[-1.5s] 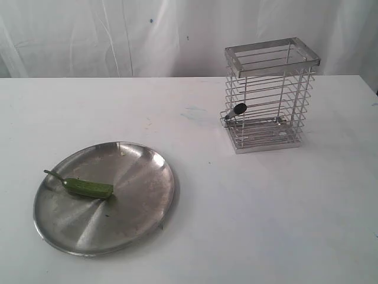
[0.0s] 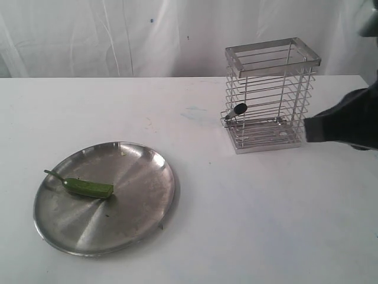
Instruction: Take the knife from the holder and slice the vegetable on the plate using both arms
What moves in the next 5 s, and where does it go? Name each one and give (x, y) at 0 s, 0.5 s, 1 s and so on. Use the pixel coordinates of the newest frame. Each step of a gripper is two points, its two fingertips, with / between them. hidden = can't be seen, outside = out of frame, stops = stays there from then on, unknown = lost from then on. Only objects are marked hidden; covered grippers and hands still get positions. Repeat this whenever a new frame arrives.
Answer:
black knife: (234, 113) (234, 113) (234, 113) (226, 114) (226, 109) (239, 93) (248, 114) (214, 132) (197, 136) (185, 128) (151, 105)
wire knife holder: (269, 96) (269, 96) (269, 96) (246, 93) (229, 92) stops
robot's left gripper: outside outside outside outside outside outside outside outside outside outside (6, 198)/(7, 199)
robot's right gripper: (315, 132)/(316, 132) (229, 103)/(257, 125) (216, 108)/(237, 126) (223, 114)/(231, 119) (221, 106)/(230, 107) (236, 86)/(246, 85) (268, 93)/(280, 90) (224, 140)/(236, 131) (206, 145)/(218, 136) (194, 142)/(206, 135) (122, 98)/(138, 90)

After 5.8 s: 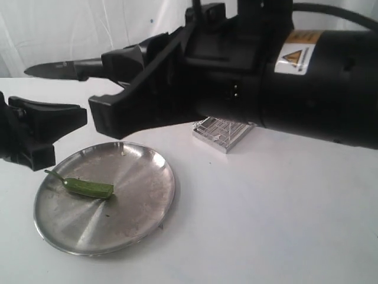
black knife: (97, 69) (111, 87) (124, 105) (139, 118) (159, 124) (158, 124) (157, 123) (156, 123) (156, 123) (156, 122) (174, 149)
robot's left gripper: (76, 108)/(84, 110) (72, 89)/(80, 91) (81, 108)/(89, 112) (70, 139)/(93, 163) (73, 160)/(84, 196) (79, 182)/(94, 204) (31, 138)/(46, 166) (42, 158)/(50, 185) (80, 166)/(78, 194) (91, 169)/(89, 202) (89, 184)/(103, 190)
robot's right gripper: (101, 80)/(118, 73) (101, 137)/(116, 128) (103, 158)/(118, 151) (159, 163)/(172, 161) (160, 164)/(172, 163) (160, 164)/(172, 162) (160, 164)/(172, 162) (160, 164)/(172, 162) (160, 164)/(172, 162) (160, 163)/(172, 161) (188, 182)/(199, 177)

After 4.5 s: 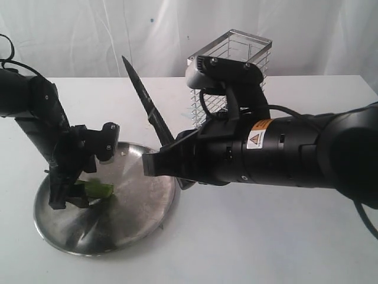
black knife: (156, 122) (174, 149) (178, 176) (143, 186) (134, 186) (133, 186) (133, 187) (132, 187) (132, 187) (136, 190) (136, 190)
green cucumber: (85, 187) (91, 192) (95, 196) (94, 197) (94, 197) (94, 197) (94, 196) (93, 196) (91, 195) (97, 197) (97, 198)
robot's left gripper: (91, 169)/(89, 202) (89, 184)/(103, 190) (64, 184)/(90, 193) (49, 163)/(78, 169) (59, 158)/(87, 163) (66, 157)/(93, 161) (71, 154)/(98, 157) (85, 159)/(110, 161) (95, 159)/(119, 162) (106, 176)/(129, 179) (103, 164)/(126, 170)
robot's right gripper: (160, 163)/(172, 161) (188, 182)/(199, 177) (198, 200)/(206, 192) (157, 209)/(164, 200) (152, 210)/(160, 201) (151, 204)/(159, 195) (152, 210)/(159, 202) (151, 211)/(159, 202) (151, 210)/(159, 202) (159, 219)/(166, 211) (156, 214)/(163, 205)

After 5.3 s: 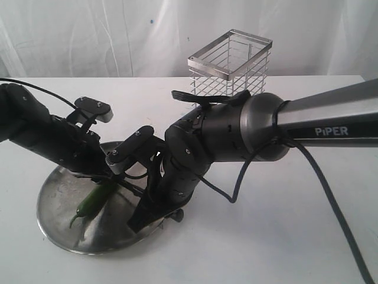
black knife: (136, 190) (144, 195) (151, 191) (153, 191) (149, 195) (144, 200) (143, 202) (142, 204) stops
robot's left gripper: (103, 168)/(126, 174) (108, 180)/(130, 185) (79, 152)/(103, 156) (81, 157)/(105, 161) (81, 158)/(105, 162) (81, 158)/(105, 162) (81, 158)/(105, 162) (83, 159)/(106, 162) (93, 160)/(116, 161) (99, 163)/(122, 166) (103, 178)/(125, 182)
robot's right gripper: (155, 214)/(162, 206) (160, 220)/(167, 212) (174, 223)/(181, 214) (168, 209)/(176, 201) (159, 219)/(168, 210) (162, 228)/(170, 219) (158, 229)/(167, 221) (157, 228)/(166, 220) (158, 232)/(166, 224) stops

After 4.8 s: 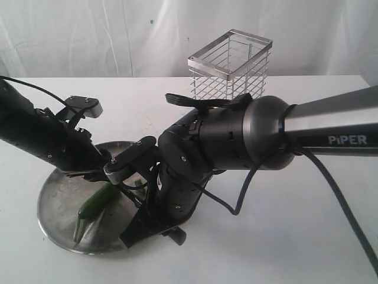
black knife: (141, 205) (142, 206) (142, 205) (140, 203) (140, 202) (144, 206) (151, 211) (146, 204) (145, 192) (150, 179) (148, 172)
green cucumber: (99, 201) (99, 201) (100, 201) (100, 201) (99, 201) (97, 200) (98, 199) (97, 199) (93, 197) (88, 195) (86, 194)
cucumber slice: (141, 187) (141, 187) (141, 187) (141, 187) (141, 187) (140, 186) (139, 185) hidden hidden hidden (125, 180)
robot's left gripper: (100, 170)/(122, 173) (101, 157)/(123, 163) (104, 170)/(126, 175) (101, 179)/(123, 186) (89, 193)/(112, 201) (87, 194)/(103, 198) (89, 193)/(103, 195) (90, 194)/(105, 195) (89, 180)/(104, 182) (76, 192)/(97, 194) (75, 194)/(103, 194)
robot's right gripper: (157, 232)/(166, 223) (158, 234)/(167, 226) (158, 234)/(166, 225) (155, 229)/(163, 221) (155, 230)/(164, 222) (159, 233)/(167, 225) (167, 240)/(175, 231) (164, 226)/(172, 217) (173, 230)/(180, 221) (167, 207)/(175, 198) (154, 195)/(163, 190)

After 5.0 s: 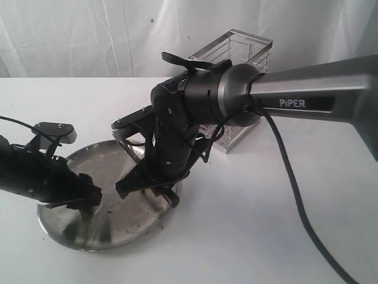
black knife: (148, 172) (142, 184) stops
robot's left gripper: (75, 194)/(103, 194) (81, 160)/(108, 160) (61, 121)/(63, 121) (9, 170)/(11, 171) (12, 183)/(14, 185) (12, 186)/(14, 188) (12, 187)/(14, 189) (11, 187)/(13, 189) (11, 187)/(13, 189) (11, 189)/(12, 190) outside
robot's right gripper: (154, 195)/(163, 190) (146, 197)/(160, 189) (132, 119)/(135, 118) (144, 140)/(144, 140) (165, 165)/(165, 165) (302, 172)/(302, 172) (365, 216)/(365, 216) (362, 228)/(362, 228) (364, 230)/(364, 230) stops

